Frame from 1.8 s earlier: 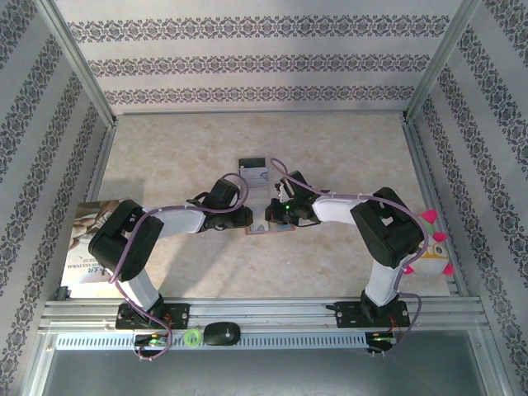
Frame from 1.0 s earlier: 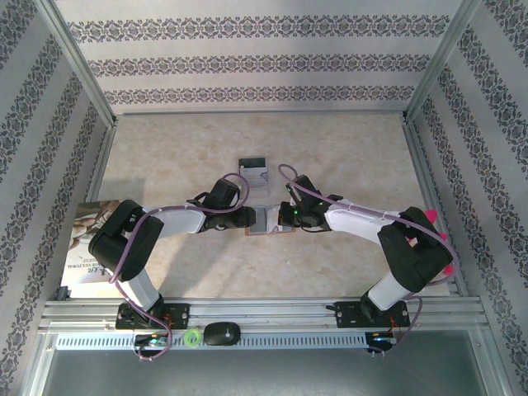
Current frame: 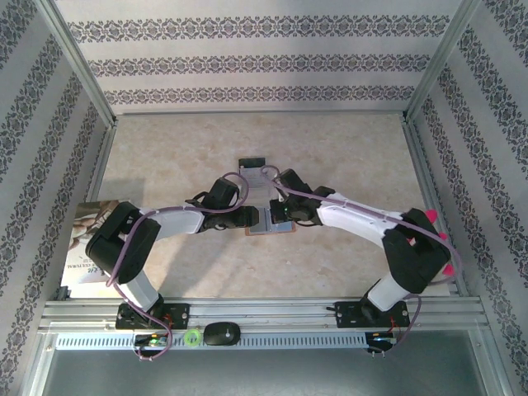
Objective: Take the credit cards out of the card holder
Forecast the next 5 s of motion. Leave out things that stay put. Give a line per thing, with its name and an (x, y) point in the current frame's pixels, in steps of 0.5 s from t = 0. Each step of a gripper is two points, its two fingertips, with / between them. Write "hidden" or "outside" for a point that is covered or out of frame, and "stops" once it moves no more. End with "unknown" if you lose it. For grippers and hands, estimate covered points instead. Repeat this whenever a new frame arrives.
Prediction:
white credit card: (276, 215) (263, 177) (254, 173) stops
robot's left gripper: (242, 220)/(257, 219) (222, 202)/(246, 198) (203, 209)/(227, 202) (199, 212)/(224, 204) (200, 213)/(225, 206) (201, 216)/(225, 208) (201, 216)/(225, 208) (201, 216)/(226, 208) (202, 212)/(226, 205) (200, 221)/(222, 212) (203, 224)/(224, 214)
robot's right gripper: (276, 212)/(277, 211) (260, 172)/(260, 172) (252, 163)/(253, 163) (259, 164)/(259, 164) (260, 167)/(260, 166) (259, 169)/(259, 168) (255, 171)/(255, 171) (252, 173)/(254, 165) (243, 155)/(251, 145) (247, 204)/(258, 198) (252, 226)/(261, 219)

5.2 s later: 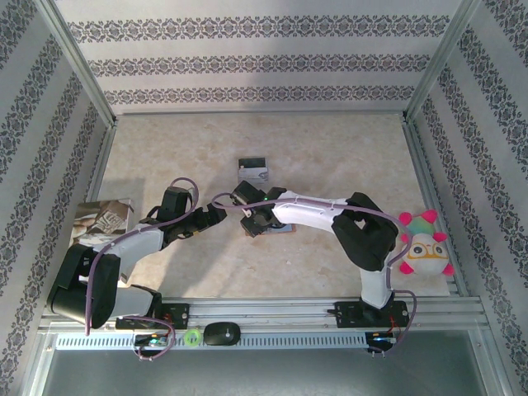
robot's left gripper: (203, 224)/(224, 214) (204, 225)/(224, 215) (206, 225)/(225, 215) (206, 225)/(226, 215) (206, 225)/(226, 215) (206, 225)/(226, 216) (220, 225)/(232, 220) (235, 228)/(240, 227) stops
robot's right gripper: (252, 227)/(261, 219) (252, 227)/(259, 221) (255, 221)/(256, 221) (255, 217)/(266, 210) (251, 222)/(263, 214) (253, 225)/(259, 221) (250, 224)/(250, 224) (248, 225)/(248, 225) (248, 225)/(248, 225) (261, 224)/(266, 222) (280, 220)/(292, 219)

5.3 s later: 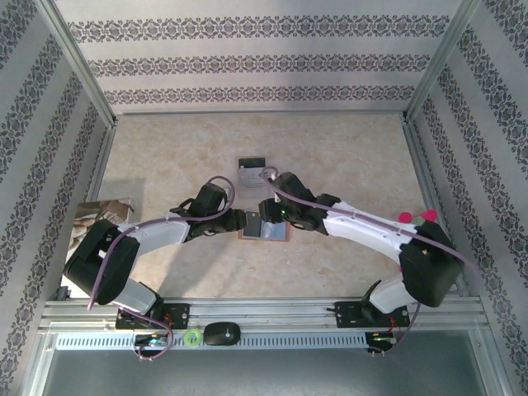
brown card holder with clear sleeves: (264, 225) (264, 225) (274, 230) (276, 230) (276, 230) (276, 230) (276, 230) (279, 230) (279, 230) (276, 231) (274, 231)
black credit card: (252, 224) (252, 224) (262, 228) (265, 229) (265, 229) (265, 229) (266, 229) (267, 229) (267, 229) (264, 231) (262, 232)
robot's left gripper: (235, 223)/(245, 221) (234, 224)/(244, 223) (234, 228)/(245, 227) (245, 220)/(260, 220) (247, 224)/(262, 225) (247, 224)/(262, 225) (247, 224)/(261, 226) (241, 226)/(257, 228) (233, 225)/(251, 226) (233, 226)/(250, 227) (240, 231)/(253, 232)
robot's right gripper: (263, 210)/(273, 208) (254, 221)/(260, 220) (277, 233)/(280, 232) (279, 230)/(285, 229) (291, 239)/(298, 238) (279, 225)/(283, 225) (290, 237)/(292, 237) (270, 222)/(279, 220) (268, 226)/(277, 224) (261, 228)/(270, 226) (265, 221)/(271, 221)

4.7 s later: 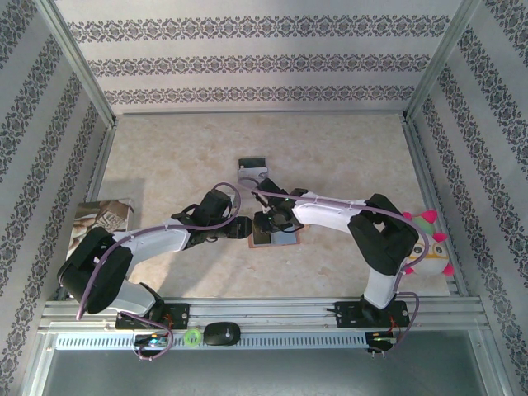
black credit card: (262, 232) (262, 232) (260, 232) (260, 232) (260, 232) (260, 232) (266, 232) (272, 232) stops
robot's left gripper: (234, 227)/(250, 227) (241, 232)/(254, 234) (244, 231)/(254, 233) stops
robot's right gripper: (261, 227)/(269, 225) (267, 226)/(272, 225) (269, 228)/(274, 228) (269, 228)/(273, 228) (267, 229)/(270, 229) (266, 229)/(270, 229) (271, 228)/(271, 228) (278, 230)/(284, 230) (274, 230)/(283, 231) (275, 231)/(279, 232) (273, 229)/(276, 229)

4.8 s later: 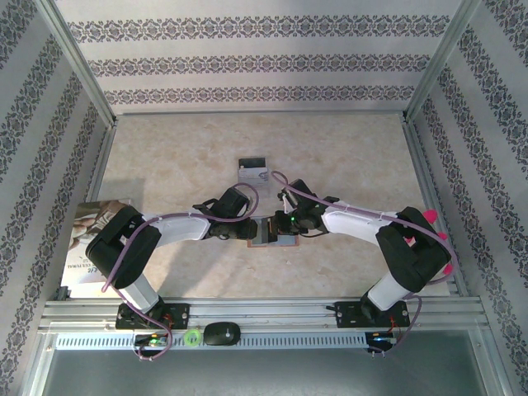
black credit card: (270, 230) (272, 229) (274, 230) (275, 231) (276, 232) (268, 196) (260, 171) (255, 164) stops
robot's left gripper: (247, 232)/(254, 233) (247, 232)/(254, 233) (246, 231)/(256, 233) (244, 231)/(257, 233) (241, 233)/(254, 234) (234, 226)/(250, 227) (224, 225)/(242, 225) (213, 226)/(232, 225) (210, 226)/(229, 224) (210, 229)/(229, 227) (211, 231)/(230, 228)
robot's right gripper: (273, 229)/(277, 229) (277, 227)/(278, 227) (285, 225)/(285, 225) (279, 227)/(280, 227) (276, 229)/(277, 229) (265, 187)/(265, 186) (252, 159)/(252, 159) (256, 154)/(256, 153) (254, 155)/(254, 154) (255, 162)/(255, 162) (255, 162)/(257, 152)

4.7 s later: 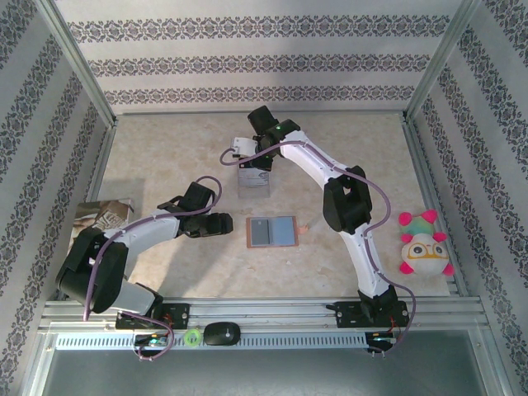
brown card holder with clear sleeves: (272, 232) (272, 232) (272, 232) (272, 232) (272, 232) (270, 232) (264, 233) (261, 233) (260, 233) (262, 236) (264, 236)
dark credit card: (260, 232) (260, 232) (260, 232) hidden hidden hidden (252, 234) (249, 233) (248, 233) (251, 234) (252, 234)
robot's left gripper: (211, 230)/(229, 227) (211, 231)/(230, 229) (204, 225)/(229, 220) (197, 220)/(218, 211) (195, 221)/(215, 212) (198, 222)/(216, 215) (217, 230)/(232, 227) (236, 233)/(241, 233) (237, 234)/(241, 234) (241, 235)/(242, 235) (242, 237)/(245, 237)
robot's right gripper: (255, 161)/(255, 161) (253, 156)/(256, 146) (247, 145)/(257, 139) (250, 222)/(261, 217) (253, 240)/(263, 232) (255, 240)/(259, 236) (253, 234)/(253, 234) (249, 235)/(250, 235) (249, 235)/(249, 235) (258, 236)/(259, 236) (274, 233)/(284, 231)

